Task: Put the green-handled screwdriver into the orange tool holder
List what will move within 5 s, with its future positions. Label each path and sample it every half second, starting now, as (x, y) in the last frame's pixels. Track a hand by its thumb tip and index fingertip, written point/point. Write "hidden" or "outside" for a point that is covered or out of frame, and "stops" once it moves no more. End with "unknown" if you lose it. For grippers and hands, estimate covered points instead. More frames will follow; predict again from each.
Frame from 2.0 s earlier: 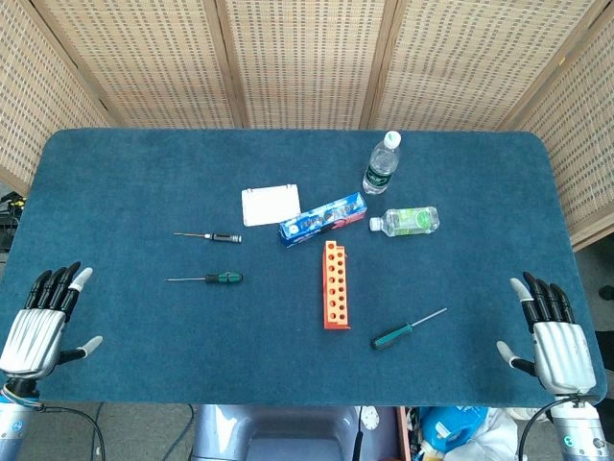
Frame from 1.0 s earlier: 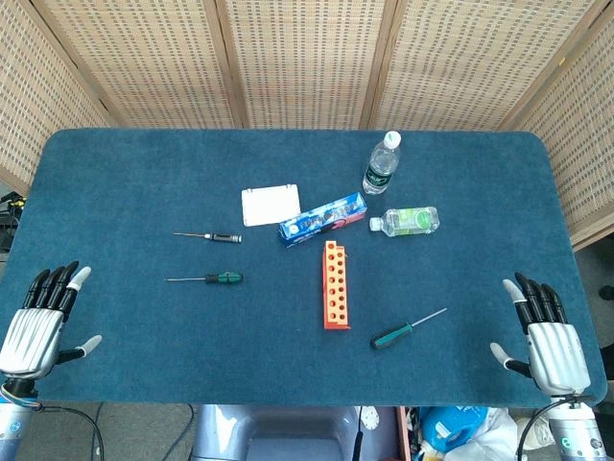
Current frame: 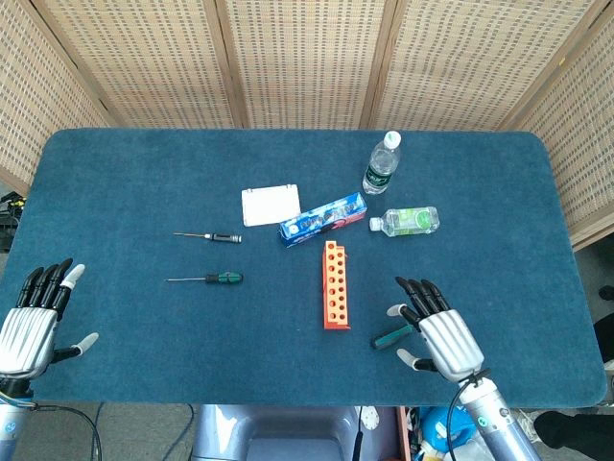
green-handled screwdriver: (406, 329) (406, 329) (406, 329) (406, 329) (406, 329) (405, 331) (402, 327) (402, 307) (400, 286) (394, 276) (380, 262)
right robot hand: (398, 351)/(389, 313) (381, 355)/(373, 324) (377, 355)/(370, 327) (382, 354)/(375, 328) (386, 353)/(380, 330) (383, 352)/(380, 332) (381, 344)/(380, 325) (386, 318)/(389, 298) (393, 297)/(398, 276) (388, 285)/(396, 265) (378, 269)/(388, 249)

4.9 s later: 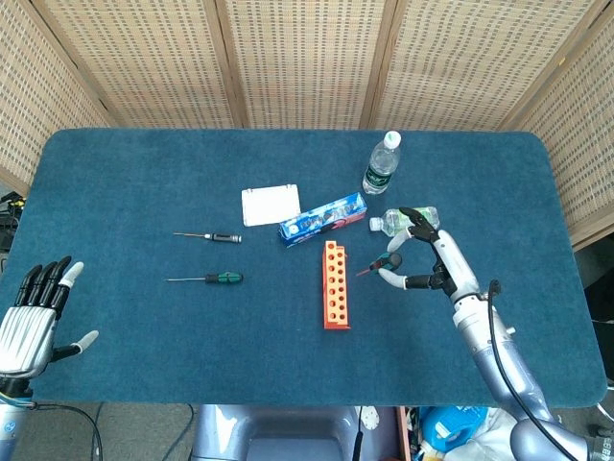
green-handled screwdriver: (381, 263) (375, 257) (363, 263) (350, 265) (343, 265) (339, 264) (341, 261) stops
right robot hand: (380, 271)/(390, 251) (371, 262)/(382, 243) (357, 267)/(368, 246) (344, 269)/(355, 249) (338, 269)/(347, 249) (332, 268)/(342, 248) (334, 265)/(344, 245) (336, 265)/(344, 245) stops

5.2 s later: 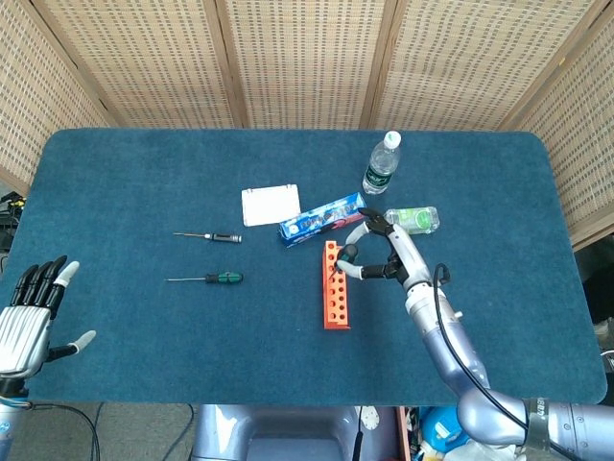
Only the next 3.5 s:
green-handled screwdriver: (344, 258) (342, 262) (335, 275) (329, 286) (326, 289) stops
orange tool holder: (336, 285) (336, 285) (332, 293) (329, 300) stops
right robot hand: (339, 262)/(347, 243) (336, 268)/(344, 248) (328, 280)/(337, 260) (323, 291)/(331, 271) (323, 294)/(329, 269) (326, 291)/(328, 258) (348, 288)/(349, 252) (415, 297)/(425, 243)

